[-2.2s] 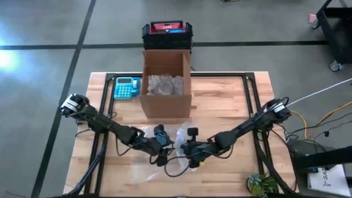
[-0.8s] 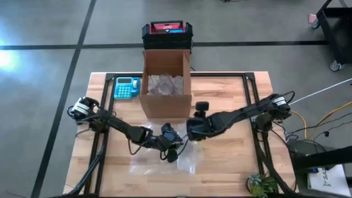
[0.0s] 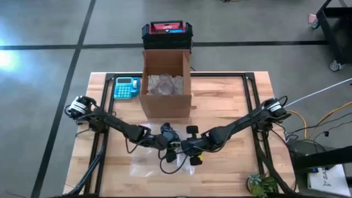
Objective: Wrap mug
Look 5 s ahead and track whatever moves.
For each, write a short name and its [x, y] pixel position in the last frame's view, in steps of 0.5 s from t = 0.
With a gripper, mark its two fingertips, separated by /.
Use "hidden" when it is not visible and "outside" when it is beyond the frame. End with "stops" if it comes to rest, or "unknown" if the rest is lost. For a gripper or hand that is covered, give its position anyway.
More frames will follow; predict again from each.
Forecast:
left gripper: [180, 146]/[179, 142] [180, 148]/[179, 145] [181, 148]/[180, 145] [179, 151]/[177, 145] [178, 156]/[176, 147] [180, 157]/[177, 149] [180, 155]/[178, 148] [181, 153]/[179, 147] [182, 151]/[180, 146] [183, 150]/[181, 145] [184, 149]/[183, 145]

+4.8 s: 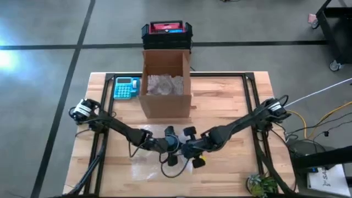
clear bubble wrap sheet: [163, 151] [164, 151] [164, 151] [164, 150] [163, 150] [164, 150] [166, 150] [167, 150] [169, 151] stops
right gripper: [180, 151]/[179, 147] [186, 145]/[185, 139] [191, 140]/[190, 133] [188, 144]/[187, 137] [185, 148]/[184, 140] [185, 148]/[184, 142] [186, 146]/[185, 140] [189, 142]/[188, 136] [190, 142]/[189, 137] [186, 148]/[185, 143] [185, 146]/[184, 141]

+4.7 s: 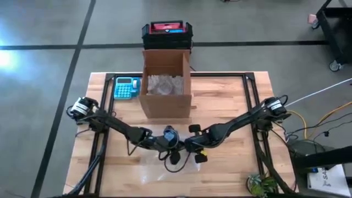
clear bubble wrap sheet: [169, 152] [170, 153] [170, 152] [168, 149] [169, 151] [173, 158] [173, 160] [174, 161] [174, 161] [175, 160] [177, 158]
left gripper: [185, 147]/[184, 144] [187, 146]/[186, 143] [188, 145]/[186, 142] [188, 145]/[186, 142] [188, 145]/[187, 142] [188, 145]/[187, 142] [188, 146]/[187, 142] [183, 148]/[182, 145] [171, 154]/[169, 151] [158, 160]/[156, 157] [161, 159]/[159, 156]
right gripper: [185, 148]/[184, 144] [185, 144]/[184, 140] [186, 143]/[185, 138] [186, 145]/[185, 141] [185, 146]/[184, 142] [184, 147]/[184, 143] [183, 148]/[183, 143] [187, 147]/[186, 142] [198, 145]/[197, 140] [209, 143]/[208, 137] [210, 143]/[209, 137]

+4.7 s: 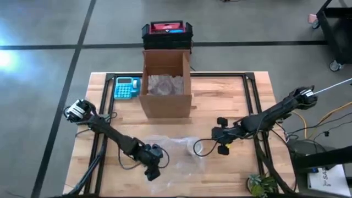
clear bubble wrap sheet: [175, 160] [179, 156] [182, 153] [185, 150] [189, 148] [189, 146] [188, 146] [189, 146] [191, 149] [192, 151] [192, 153]
left gripper: [153, 162]/[151, 159] [166, 157]/[164, 154] [179, 153]/[177, 149] [190, 148]/[188, 145] [196, 144]/[195, 141] [197, 145]/[195, 141] [185, 146]/[183, 134] [184, 152]/[181, 139] [190, 151]/[188, 143] [192, 151]/[190, 144] [193, 151]/[192, 145]
right gripper: [213, 142]/[212, 136] [208, 144]/[207, 138] [203, 146]/[202, 139] [202, 147]/[201, 141] [205, 147]/[203, 143] [192, 152]/[190, 147] stops

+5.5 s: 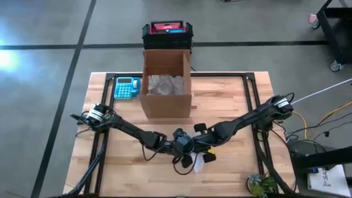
right gripper: [193, 148]/[191, 144] [196, 144]/[194, 138] [195, 149]/[193, 143] [200, 149]/[198, 143] [205, 150]/[203, 143] [202, 151]/[200, 146] [200, 152]/[199, 148] [202, 148]/[201, 144] [209, 156]/[208, 152] [207, 160]/[206, 157] [200, 154]/[199, 151]

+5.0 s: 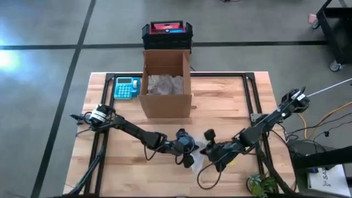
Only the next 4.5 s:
right gripper: [201, 154]/[200, 151] [196, 151]/[195, 148] [196, 151]/[195, 147] [199, 150]/[198, 147] [200, 150]/[198, 146] [195, 151]/[194, 147] [195, 149]/[193, 144] [192, 151]/[190, 147] [201, 147]/[199, 142] [195, 152]/[193, 147]

